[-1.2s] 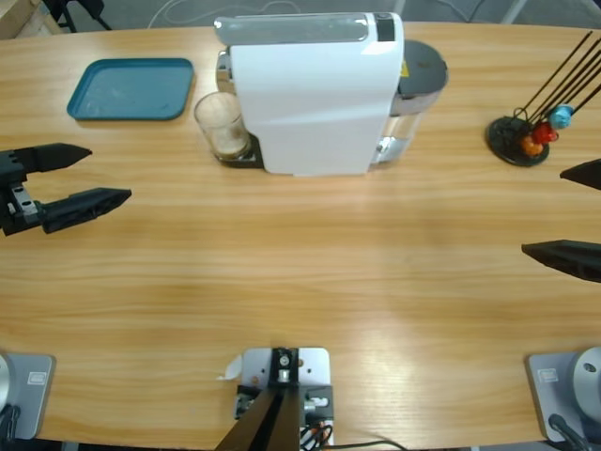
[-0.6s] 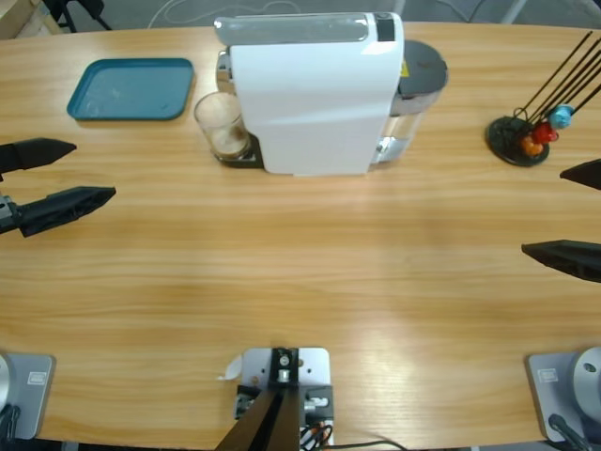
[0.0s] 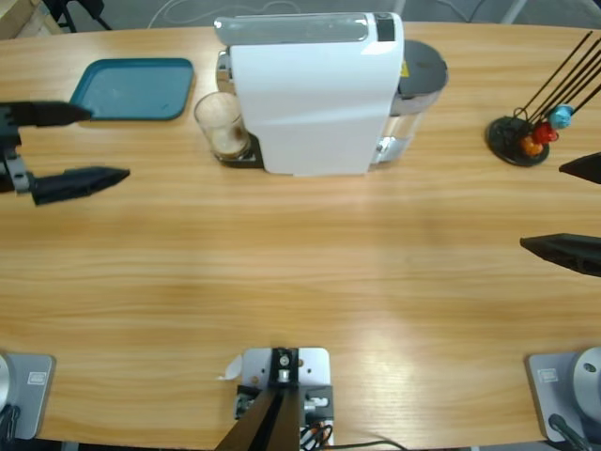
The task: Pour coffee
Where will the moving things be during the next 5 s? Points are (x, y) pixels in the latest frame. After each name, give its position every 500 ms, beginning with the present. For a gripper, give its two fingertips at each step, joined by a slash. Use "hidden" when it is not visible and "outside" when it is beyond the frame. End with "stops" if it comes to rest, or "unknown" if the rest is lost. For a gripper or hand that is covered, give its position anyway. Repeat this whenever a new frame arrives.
clear glass of coffee: (223, 126) (223, 126) (223, 126) (223, 126) (223, 126) (223, 126) (223, 125) (222, 123) (166, 103) (120, 67) (114, 66)
robot's left gripper: (52, 104)/(82, 164) (126, 61)/(146, 106) (154, 65)/(173, 113) (174, 73)/(188, 119) (183, 74)/(198, 118) (192, 77)/(207, 120) (199, 81)/(211, 113) (207, 98)/(207, 98) (161, 91)/(161, 91) (90, 41)/(90, 41) (95, 47)/(95, 47)
robot's right gripper: (540, 234)/(577, 163) (530, 230)/(569, 161) (513, 226)/(553, 161) (499, 222)/(540, 160) (494, 224)/(535, 163) (491, 225)/(532, 165) (487, 225)/(528, 166) (487, 225)/(528, 166) (486, 224)/(527, 165) (485, 222)/(526, 163) (482, 220)/(524, 161)

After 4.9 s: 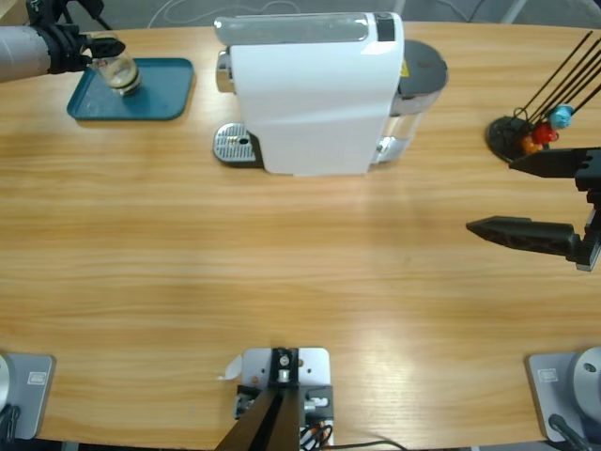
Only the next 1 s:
robot's left gripper: (93, 43)/(93, 43) (77, 52)/(119, 55) (23, 25)/(72, 28)

